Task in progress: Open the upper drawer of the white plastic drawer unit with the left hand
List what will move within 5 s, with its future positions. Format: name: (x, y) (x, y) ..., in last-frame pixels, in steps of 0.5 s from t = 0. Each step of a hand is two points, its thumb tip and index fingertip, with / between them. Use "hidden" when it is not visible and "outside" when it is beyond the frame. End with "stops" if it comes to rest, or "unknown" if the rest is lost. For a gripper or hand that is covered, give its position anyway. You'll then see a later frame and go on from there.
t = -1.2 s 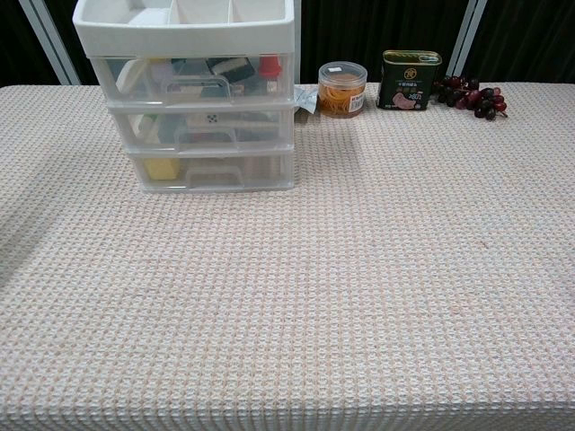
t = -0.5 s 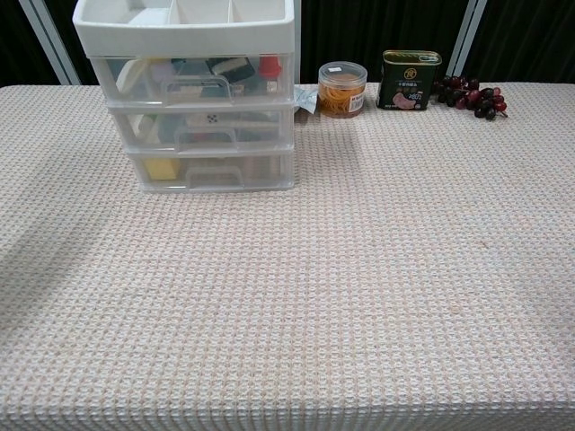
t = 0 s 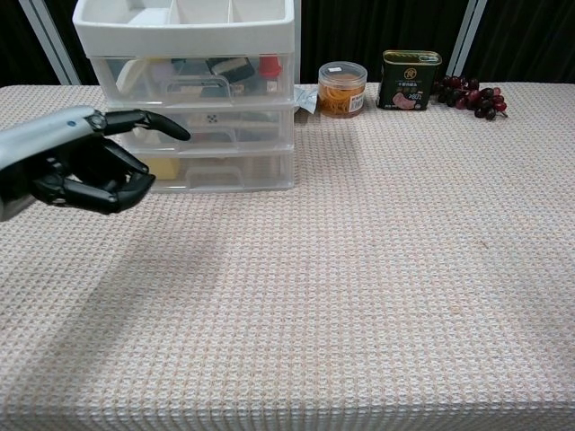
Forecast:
white plastic drawer unit: (197, 92) (197, 92) (198, 91) (203, 90) (202, 92) (201, 92) (201, 92) (201, 92) (203, 92) (207, 100) (210, 100)
clear plastic drawer: (197, 75) (197, 75) (198, 75) (203, 74) (201, 77) (196, 84) (196, 84) (196, 84) (196, 93) (194, 114) (194, 119)
black charger plug: (231, 69) (231, 69) (232, 68) (237, 66) (236, 70) (233, 75) (233, 75) (233, 75) (233, 84) (234, 106) (235, 115)
five-fingered robot hand: (153, 178)/(189, 137) (192, 140)/(212, 97) (208, 125)/(226, 91) (220, 123)/(235, 92) (212, 119)/(235, 97) (190, 144)/(222, 132) (134, 123)/(164, 79) (138, 94)/(167, 57) (147, 107)/(172, 97) (133, 135)/(166, 126) (116, 154)/(158, 117)

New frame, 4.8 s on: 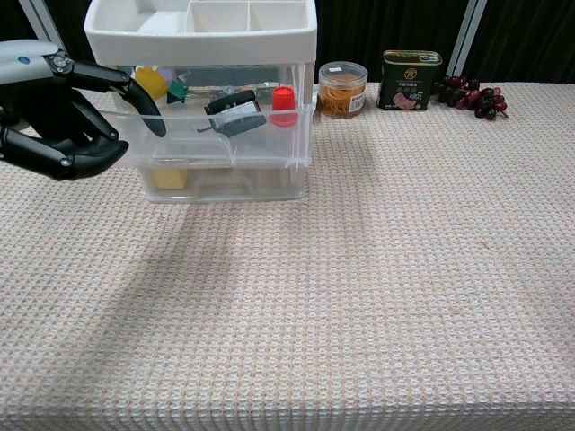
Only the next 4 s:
black charger plug: (235, 113) (235, 118) (235, 118) (235, 118) (235, 118) (228, 116) (211, 73) (218, 140) (252, 255)
five-fingered robot hand: (127, 145)/(163, 135) (99, 167)/(150, 91) (108, 84)/(166, 30) (172, 105)/(232, 65) (197, 124)/(258, 89) (205, 130)/(256, 108) (192, 96)/(238, 72) (195, 166)/(252, 138) (228, 270)/(287, 251)

